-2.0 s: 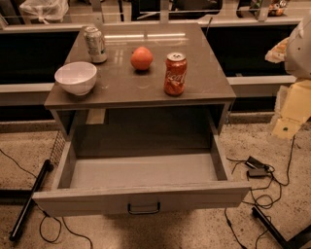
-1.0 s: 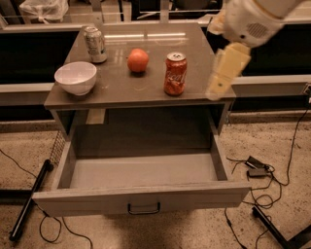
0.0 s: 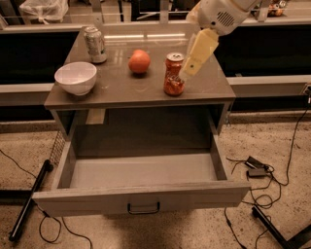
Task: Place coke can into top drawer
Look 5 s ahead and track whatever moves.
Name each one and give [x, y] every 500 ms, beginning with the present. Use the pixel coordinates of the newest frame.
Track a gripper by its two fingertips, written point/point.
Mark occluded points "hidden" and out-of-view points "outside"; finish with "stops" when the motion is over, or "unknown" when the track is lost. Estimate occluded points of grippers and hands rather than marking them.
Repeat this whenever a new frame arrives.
red coke can: [175, 74] [175, 74] [175, 74] [174, 75] [172, 75] [172, 75] [171, 75] [169, 75] [167, 76] stops
robot gripper: [184, 77]/[187, 18] [172, 82]/[178, 34] [172, 83]/[185, 43] [169, 87]/[182, 51] [165, 89]/[176, 54] [164, 89]/[175, 55] [163, 89]/[175, 55] [163, 90]/[173, 57] [162, 91]/[171, 58] [162, 92]/[169, 58] [163, 91]/[167, 55]

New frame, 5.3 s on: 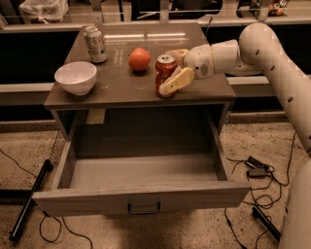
red coke can: [166, 76] [164, 77] [160, 78] [166, 82] [167, 84] [169, 114] [170, 133] [169, 145] [164, 154] [161, 157] [158, 158]
robot gripper: [163, 90]/[166, 54] [154, 85]/[159, 60] [150, 80]/[154, 63] [157, 84]/[155, 66] [158, 87]/[154, 68] [160, 119]/[158, 99] [161, 139]/[160, 119] [161, 150]/[159, 131] [156, 160]/[154, 142] [154, 164]/[151, 145] [151, 165]/[147, 146]

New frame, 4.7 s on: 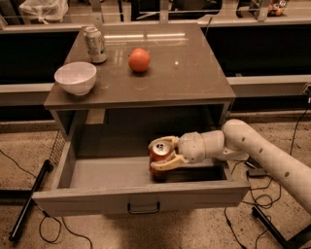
red coke can: [160, 159] [158, 158] [158, 161] [159, 168] [159, 167] [158, 163] [156, 165] [156, 166] [156, 167] [157, 168] [161, 171]
grey drawer with black handle: [143, 161] [142, 160] [142, 163] [143, 167] stops
robot gripper: [153, 165]/[150, 146] [151, 165]/[147, 146] [151, 169]/[147, 149] [151, 174]/[148, 155] [151, 174]/[148, 154] [151, 172]/[148, 151] [149, 173]/[146, 152] [149, 173]/[146, 153] [149, 174]/[146, 153] [149, 177]/[146, 151] [153, 188]/[148, 143]

